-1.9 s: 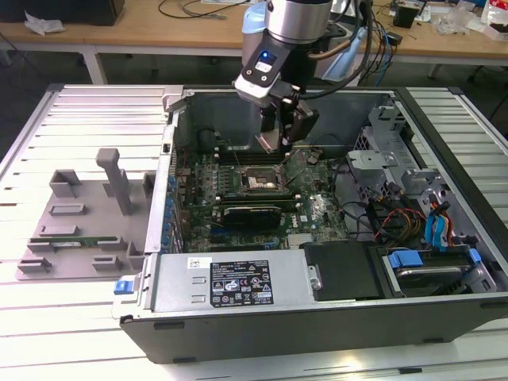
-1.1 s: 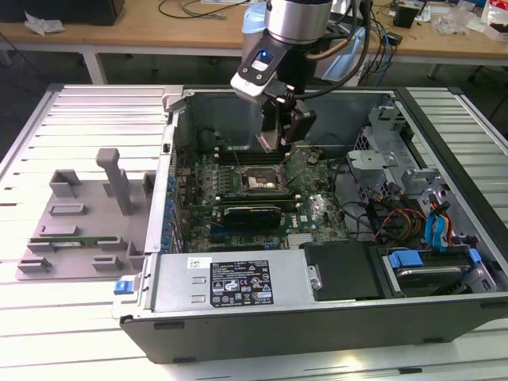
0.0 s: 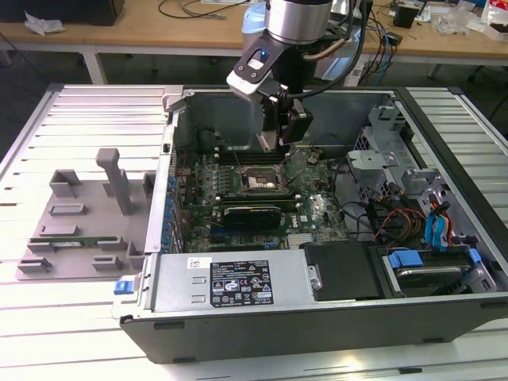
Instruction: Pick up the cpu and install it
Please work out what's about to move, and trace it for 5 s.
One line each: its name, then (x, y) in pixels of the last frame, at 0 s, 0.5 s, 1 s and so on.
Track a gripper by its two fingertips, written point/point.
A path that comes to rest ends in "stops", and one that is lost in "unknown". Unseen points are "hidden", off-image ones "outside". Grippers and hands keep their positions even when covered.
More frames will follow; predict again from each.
silver square CPU: (272, 141) (272, 141) (272, 141) (272, 141) (272, 142) (272, 143) (272, 145) (272, 146) (272, 148) stops
gripper: (280, 152)/(270, 134) (279, 152)/(270, 134) (278, 152)/(271, 134) (277, 152)/(272, 134) (277, 153)/(272, 135) (277, 155)/(272, 137) (276, 156)/(272, 138) (276, 158)/(272, 140) (276, 159)/(271, 141) stops

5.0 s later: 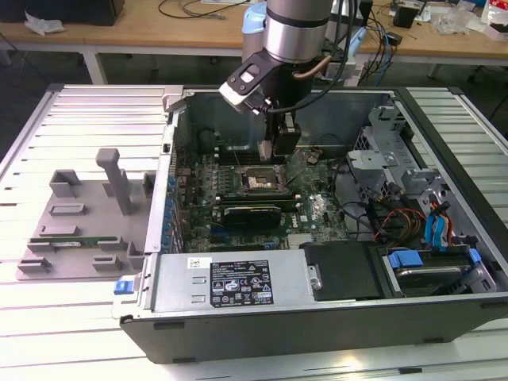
silver square CPU: (271, 151) (271, 153) (271, 155) (270, 158) (270, 161) (270, 165) (269, 168) stops
gripper: (276, 162)/(271, 144) (275, 163)/(271, 145) (275, 165)/(270, 148) (274, 169)/(270, 151) (274, 171)/(270, 153) (273, 174)/(269, 156) (273, 179)/(268, 162) stops

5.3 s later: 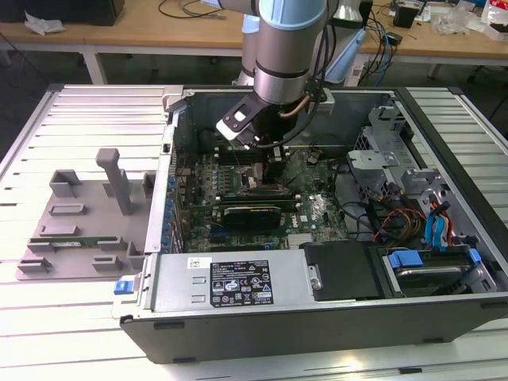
gripper: (267, 182)/(263, 165) (263, 185)/(261, 168) (262, 186)/(260, 170) (262, 188)/(259, 172) (262, 189)/(259, 170) (262, 186)/(260, 166) (262, 177)/(261, 168) (262, 168)/(262, 168) (262, 163)/(262, 163) (263, 159)/(263, 159) (263, 156)/(263, 155)

